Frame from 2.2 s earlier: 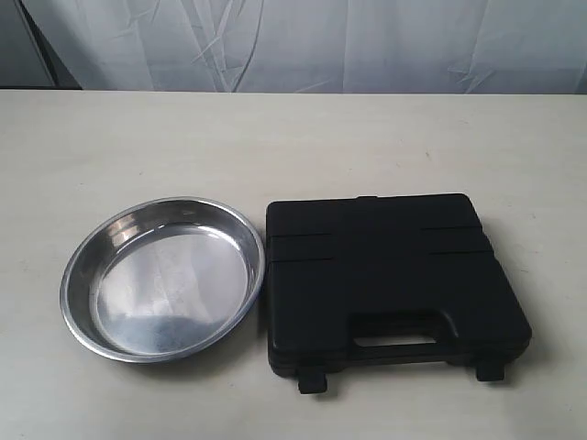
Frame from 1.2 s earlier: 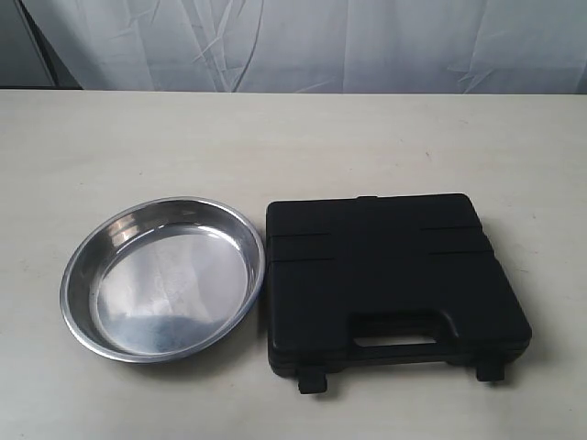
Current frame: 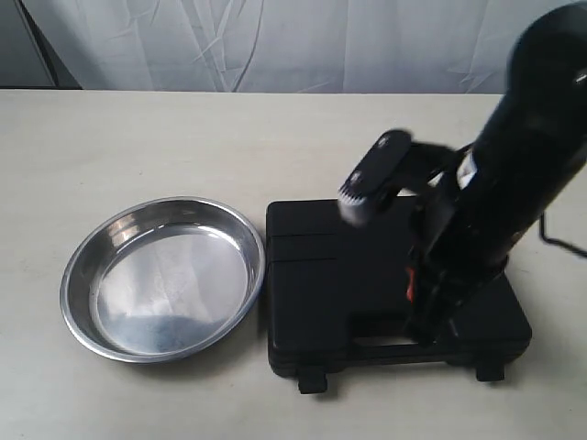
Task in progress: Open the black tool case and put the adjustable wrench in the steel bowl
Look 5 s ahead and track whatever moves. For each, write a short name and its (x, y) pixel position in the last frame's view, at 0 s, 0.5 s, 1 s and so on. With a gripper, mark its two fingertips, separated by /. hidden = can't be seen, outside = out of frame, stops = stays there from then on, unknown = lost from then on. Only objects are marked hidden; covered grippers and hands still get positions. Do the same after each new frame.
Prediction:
black tool case: (393, 285) (393, 285) (392, 284) (391, 279) (390, 277) (389, 275) (391, 274) (401, 291) (416, 323) (428, 293) (438, 274)
robot's right gripper: (416, 303)/(416, 303) (381, 395)/(393, 353) (381, 373)/(385, 359) (370, 376)/(381, 339) (356, 350)/(369, 314) (359, 359)/(370, 323) (359, 358)/(368, 331) (357, 325)/(366, 299) (374, 250)/(383, 233) (442, 157)/(451, 143) (492, 108)/(500, 98)

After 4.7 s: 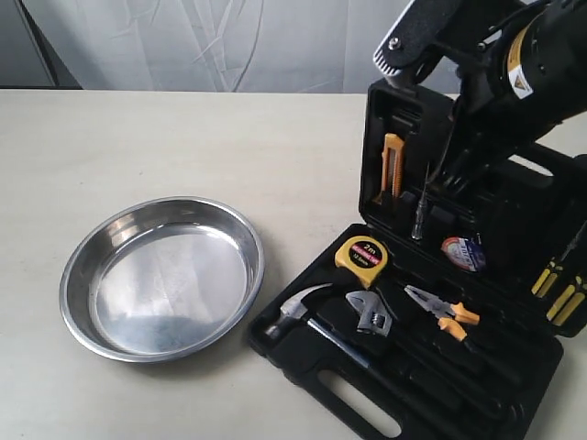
black tool case: (437, 280) (438, 270) (424, 301) (415, 319) (415, 319) (415, 319) (415, 319) (415, 319) (413, 317) stops
adjustable wrench with black handle: (404, 348) (404, 348) (390, 366) (382, 376) (382, 376) (382, 376) (382, 376) (382, 376) (379, 374) (372, 368) (374, 365)
robot's right gripper: (468, 134)/(478, 121) (504, 95)/(505, 94) (496, 135)/(522, 119) (351, 252)/(351, 252) (296, 386)/(296, 386) outside (469, 325)/(470, 325) (372, 297)/(372, 297) (361, 380)/(398, 350) (369, 384)/(392, 363) (374, 353)/(390, 338)

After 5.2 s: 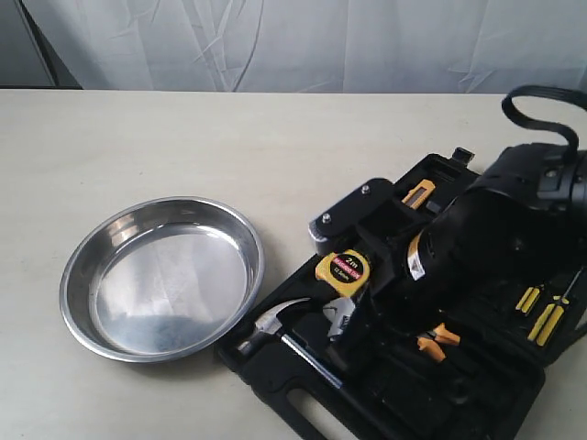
adjustable wrench with black handle: (374, 363) (374, 375) (372, 368) (352, 325) (272, 245) (193, 238) (186, 263) (181, 274) stops
robot's right gripper: (367, 327)/(375, 320) (359, 334)/(367, 326) (361, 389)/(392, 362) (364, 375)/(381, 360) (240, 236)/(257, 223) (175, 254)/(189, 242) (171, 274)/(188, 260) (149, 260)/(178, 238) (131, 175)/(131, 175) (156, 115)/(156, 115) (292, 134)/(292, 134)

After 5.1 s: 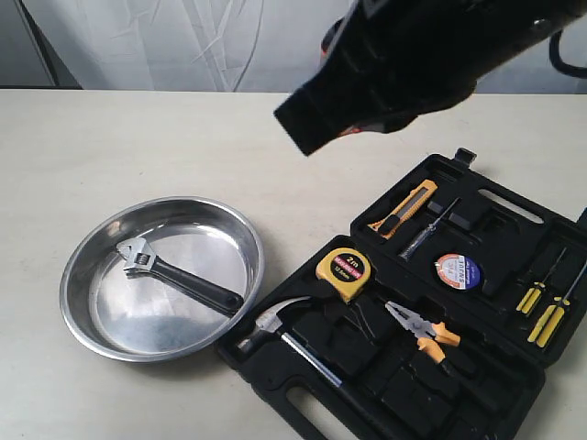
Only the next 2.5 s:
robot's right gripper: (298, 124)/(298, 124) (513, 93)/(513, 93) outside outside outside outside

